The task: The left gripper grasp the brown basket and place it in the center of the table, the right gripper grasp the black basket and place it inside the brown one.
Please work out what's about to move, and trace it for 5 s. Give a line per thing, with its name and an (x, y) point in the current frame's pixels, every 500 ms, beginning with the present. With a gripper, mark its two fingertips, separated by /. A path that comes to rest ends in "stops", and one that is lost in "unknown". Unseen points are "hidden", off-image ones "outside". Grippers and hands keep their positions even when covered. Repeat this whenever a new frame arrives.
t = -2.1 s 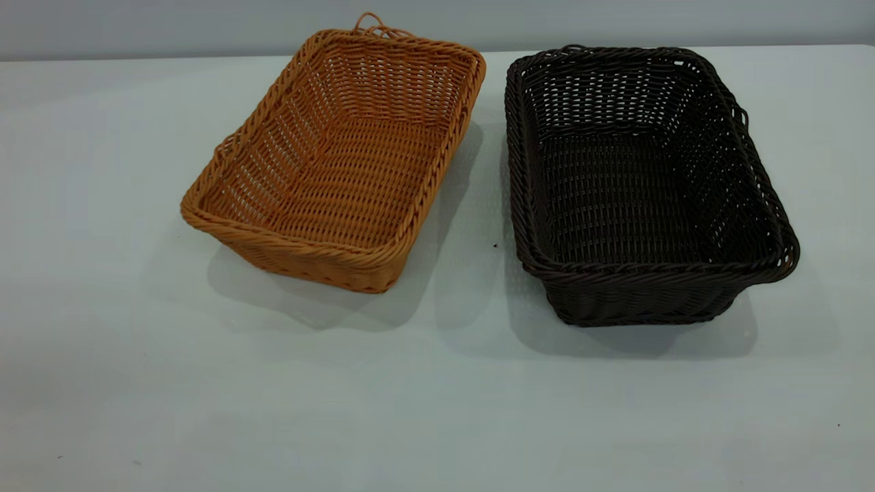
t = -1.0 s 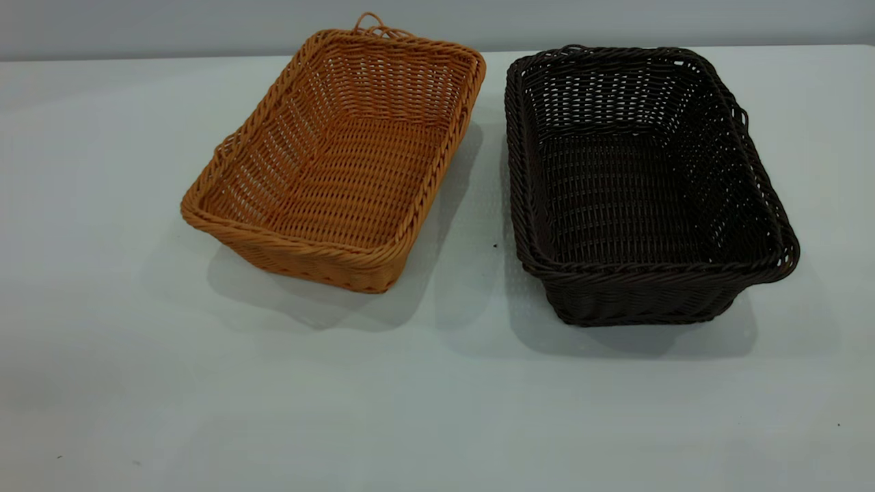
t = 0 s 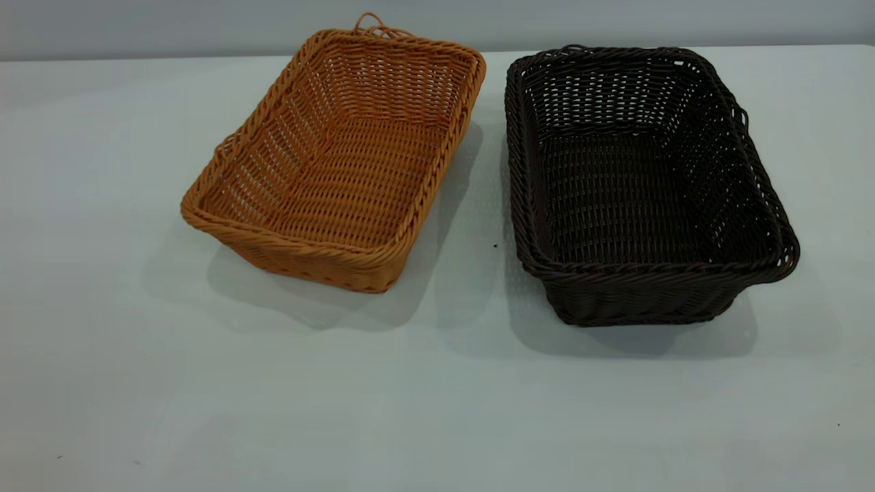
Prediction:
brown wicker basket: (339, 163) (339, 163) (339, 163) (339, 163) (340, 158) (338, 126) (319, 64) (319, 67) (318, 77) (319, 159) (433, 262)
black wicker basket: (643, 186) (643, 186) (643, 186) (643, 186) (643, 186) (643, 186) (643, 186) (633, 180) (613, 152) (758, 20) (814, 29)
robot's left gripper: outside outside (106, 1)/(169, 8) (209, 98)/(260, 107) (259, 138)/(296, 146) (282, 83)/(289, 84) outside outside outside (296, 70)/(301, 73) (454, 174)/(454, 180)
robot's right gripper: outside outside outside outside outside (818, 146)/outside (657, 227)/(706, 300) (628, 244)/(671, 306) (687, 247)/(696, 259) (841, 88)/(843, 96) outside

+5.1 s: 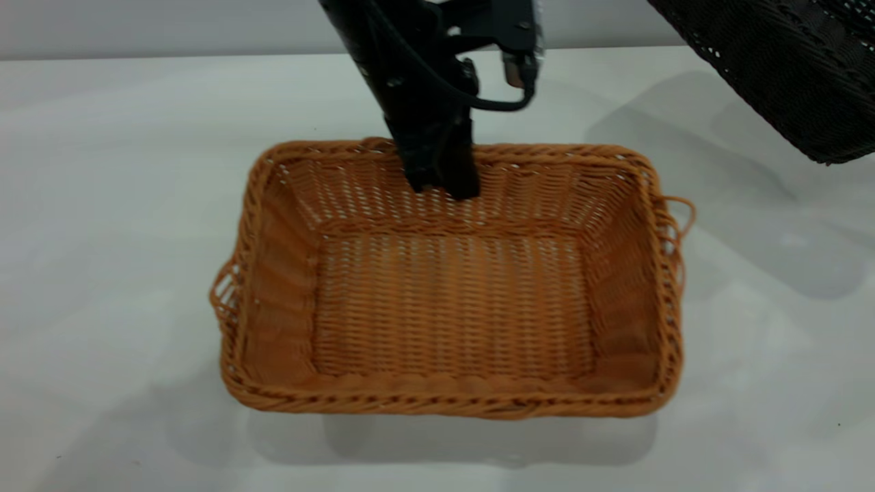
black wicker basket: (823, 30) (721, 65) (619, 100) (517, 135) (480, 192) (477, 211) (483, 218) (488, 223) stops
robot's left gripper: (468, 186)/(468, 192) (496, 169)/(496, 194) (439, 49)/(462, 79) outside outside outside outside outside outside outside outside
robot's right gripper: outside outside outside (729, 143)/(736, 149) (659, 188)/(667, 193) (666, 192)/(682, 200) (656, 163)/(716, 189) outside outside outside outside

